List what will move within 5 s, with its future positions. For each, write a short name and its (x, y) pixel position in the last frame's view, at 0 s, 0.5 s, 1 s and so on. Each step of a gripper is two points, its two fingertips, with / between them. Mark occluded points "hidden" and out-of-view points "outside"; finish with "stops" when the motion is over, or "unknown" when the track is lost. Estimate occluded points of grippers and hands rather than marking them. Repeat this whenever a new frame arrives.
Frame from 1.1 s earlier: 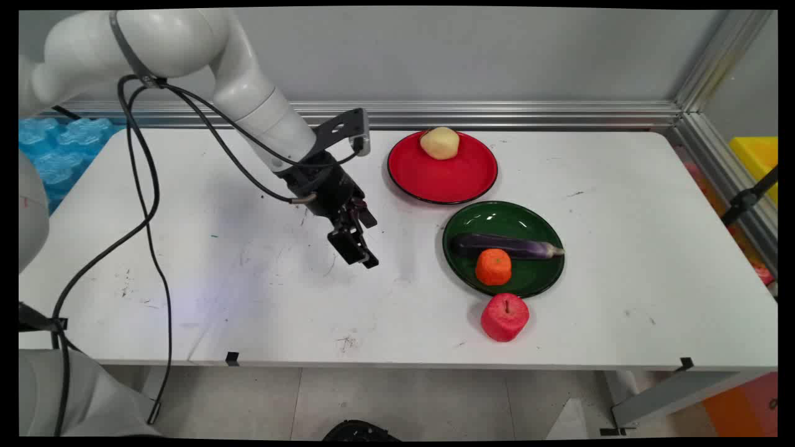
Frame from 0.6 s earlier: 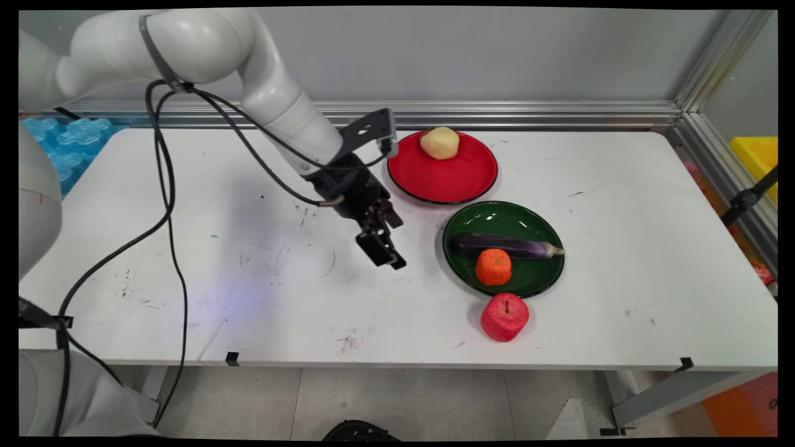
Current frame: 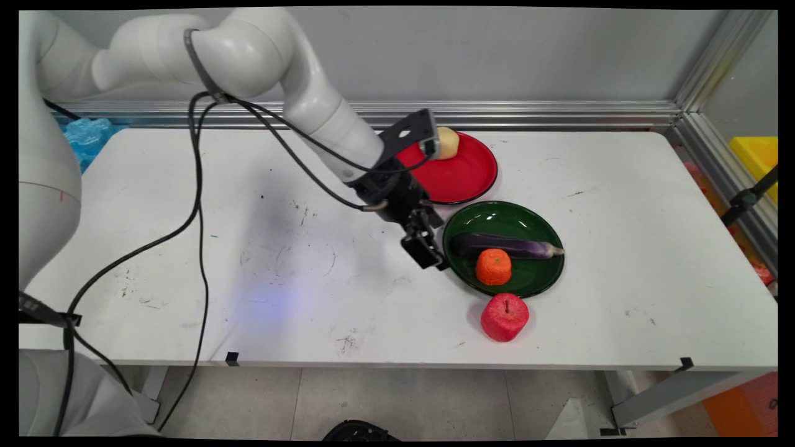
purple eggplant: (503, 247) (503, 247) (503, 247) (503, 247) (503, 247) (503, 246) (504, 242) (507, 235) (500, 211) (479, 183) (461, 166)
black robot gripper: (445, 266)/(440, 223) (470, 263)/(464, 222) (473, 258)/(471, 217) (472, 257)/(475, 216) (471, 259)/(477, 219) (471, 259)/(478, 225) (473, 248)/(476, 230) (475, 240)/(478, 222) (468, 217)/(472, 200) (449, 190)/(454, 174) (432, 174)/(437, 159)

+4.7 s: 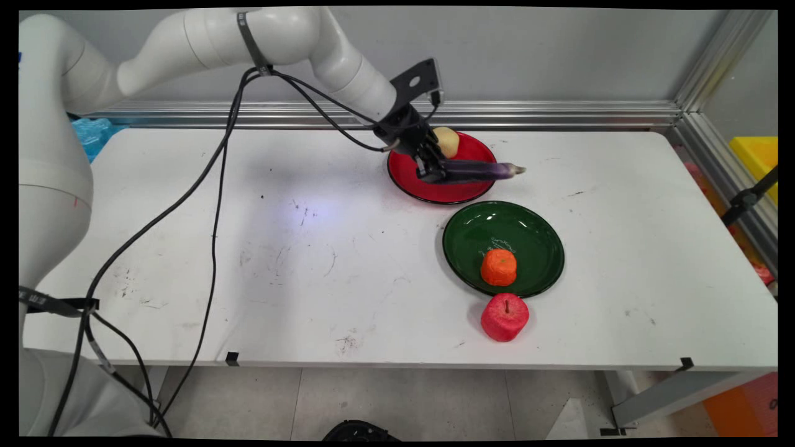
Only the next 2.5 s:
purple eggplant: (468, 170) (455, 162) (447, 157) (447, 159) (445, 166) (443, 170)
black robot gripper: (439, 179)/(443, 163) (427, 170)/(432, 155) (420, 166)/(425, 151) (421, 169)/(426, 153) (420, 175)/(425, 157) (419, 179)/(425, 159)

